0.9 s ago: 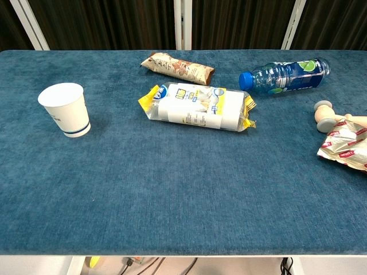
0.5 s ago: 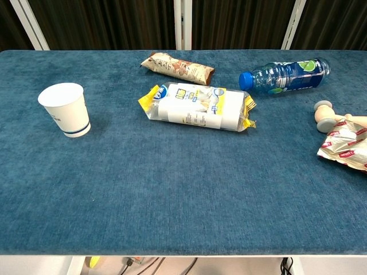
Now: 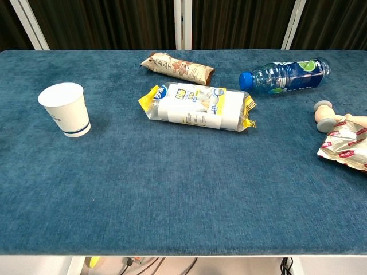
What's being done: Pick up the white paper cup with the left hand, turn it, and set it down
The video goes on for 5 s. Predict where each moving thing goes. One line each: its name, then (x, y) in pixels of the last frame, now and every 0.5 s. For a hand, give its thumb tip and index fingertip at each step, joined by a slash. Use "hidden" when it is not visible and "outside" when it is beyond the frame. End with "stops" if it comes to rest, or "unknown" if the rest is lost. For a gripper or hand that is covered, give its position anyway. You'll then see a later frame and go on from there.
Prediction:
white paper cup: (66, 109) (66, 109) (66, 109) (66, 109) (70, 106) (90, 87) (84, 101) (80, 112) (80, 115) stops
left robot hand: outside (1, 112)/(54, 41) (35, 118)/(88, 66) (52, 123)/(96, 87) (57, 116)/(85, 91) (82, 101)/(95, 70) (78, 116)/(86, 87) (72, 125)/(82, 82) (65, 129)/(90, 75) (64, 133)/(100, 89) (74, 134)/(108, 101)

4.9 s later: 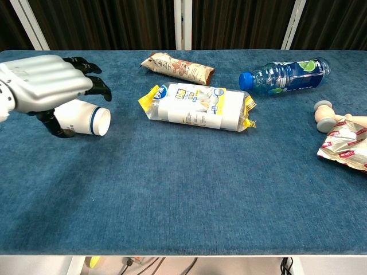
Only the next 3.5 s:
white paper cup: (80, 115) (80, 115) (96, 98) (88, 74) (73, 89) (71, 104) (64, 107) (64, 107)
left robot hand: (73, 134)/(109, 100) (79, 132)/(105, 107) (100, 112)/(115, 79) (89, 80)/(90, 47) (75, 93)/(71, 62) (73, 109)/(70, 78) (61, 99)/(50, 45) outside

